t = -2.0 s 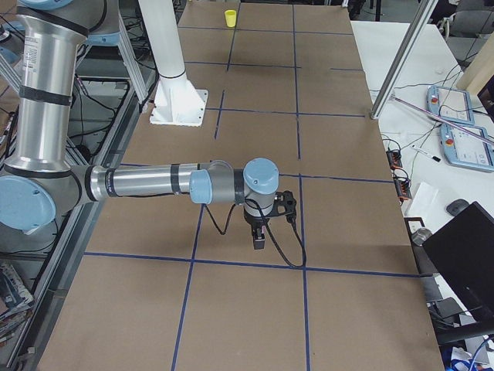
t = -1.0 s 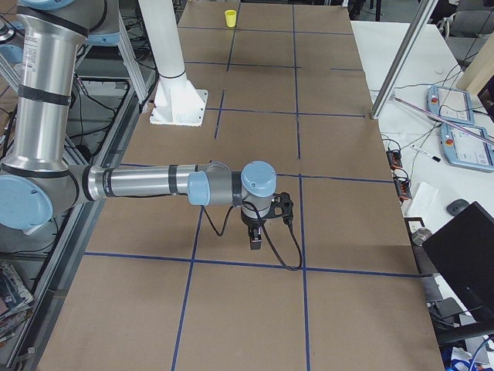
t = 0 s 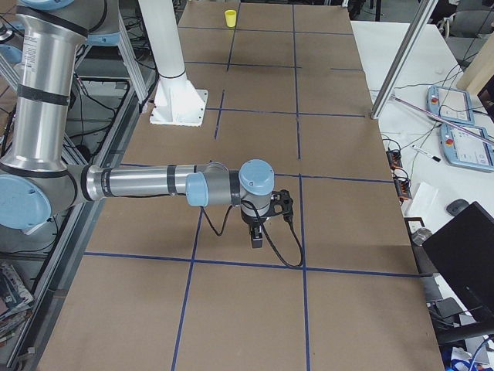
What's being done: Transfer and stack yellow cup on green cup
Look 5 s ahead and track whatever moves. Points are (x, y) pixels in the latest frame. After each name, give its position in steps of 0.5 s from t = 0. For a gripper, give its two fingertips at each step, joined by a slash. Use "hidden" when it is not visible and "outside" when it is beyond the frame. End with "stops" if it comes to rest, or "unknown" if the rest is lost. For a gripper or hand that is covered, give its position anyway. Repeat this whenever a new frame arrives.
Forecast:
yellow cup: (231, 19) (231, 19) (231, 19) (231, 19) (231, 19) (231, 19) hidden hidden hidden hidden (279, 16)
robot's left gripper: outside/(266, 5) (260, 3)/(261, 10) (254, 11)/(259, 19) (247, 21)/(257, 30) (240, 21)/(252, 26) (231, 20)/(244, 22) (225, 22)/(238, 22) (224, 19)/(236, 19) (225, 16)/(234, 16) (233, 9)/(242, 13) (264, 11)/(272, 17)
robot's right gripper: (251, 217)/(255, 242) (250, 217)/(254, 243) (247, 217)/(250, 243) (245, 216)/(248, 242) (243, 217)/(246, 242) (240, 216)/(243, 241) (239, 216)/(242, 241) (238, 215)/(241, 240) (239, 214)/(242, 239) (240, 207)/(244, 232) (245, 194)/(251, 219)

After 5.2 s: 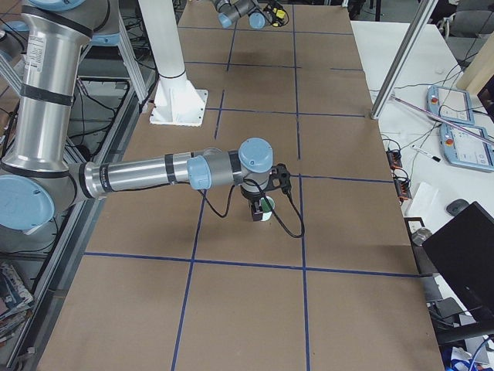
yellow cup: (279, 16) (292, 26) (293, 46) hidden hidden hidden hidden hidden hidden hidden hidden
robot's left gripper: (274, 14)/(282, 21) (291, 24)/(297, 31) (295, 44)/(296, 53) (286, 66)/(281, 75) (269, 79)/(258, 85) (260, 79)/(247, 82) (255, 80)/(242, 83) stops
robot's right gripper: (250, 190)/(256, 214) (267, 172)/(271, 196) (273, 138)/(275, 160) (273, 102)/(274, 121) (272, 84)/(273, 102) (263, 77)/(266, 94) (256, 73)/(259, 91) (248, 75)/(251, 93) (245, 79)/(248, 94) (245, 82)/(247, 92) (245, 86)/(245, 88)

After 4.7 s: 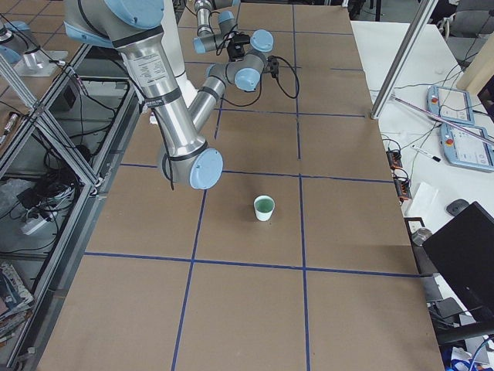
yellow cup: hidden hidden (244, 87) (254, 97) (273, 131) (283, 168) (273, 189) (267, 200) (265, 205) stops
robot's left gripper: (251, 81)/(238, 83) (252, 81)/(240, 83) (255, 78)/(238, 81) (255, 78)/(237, 81) (255, 78)/(238, 82) (255, 79)/(238, 83) (257, 80)/(241, 85) (258, 81)/(242, 85) (257, 81)/(241, 85) (262, 83)/(248, 88) (284, 76)/(274, 85)
robot's right gripper: (245, 83)/(246, 92) (245, 86)/(245, 88) (245, 90)/(245, 91) (253, 99)/(253, 100) (276, 132)/(276, 133) (277, 181)/(277, 182) (266, 201)/(266, 202) (264, 202)/(263, 203) (264, 199)/(261, 204) (268, 184)/(260, 203) (275, 182)/(268, 203)

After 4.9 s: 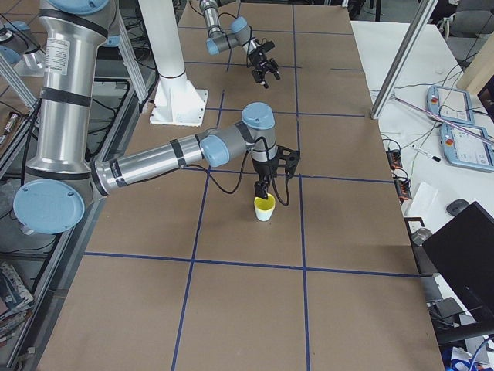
robot's left gripper: (278, 79)/(267, 87) (295, 65)/(287, 75) (306, 41)/(298, 53) (305, 17)/(298, 26) outside/(288, 7) outside/(274, 4) (271, 0)/(268, 6) outside/(266, 5) outside stops
robot's right gripper: (274, 179)/(266, 199) (277, 201)/(271, 225) (272, 217)/(268, 243) (268, 222)/(265, 248) (264, 224)/(262, 250) (263, 225)/(261, 251) (262, 224)/(259, 250) (261, 224)/(258, 251) (261, 225)/(258, 251) (260, 226)/(256, 252) (259, 229)/(256, 255)

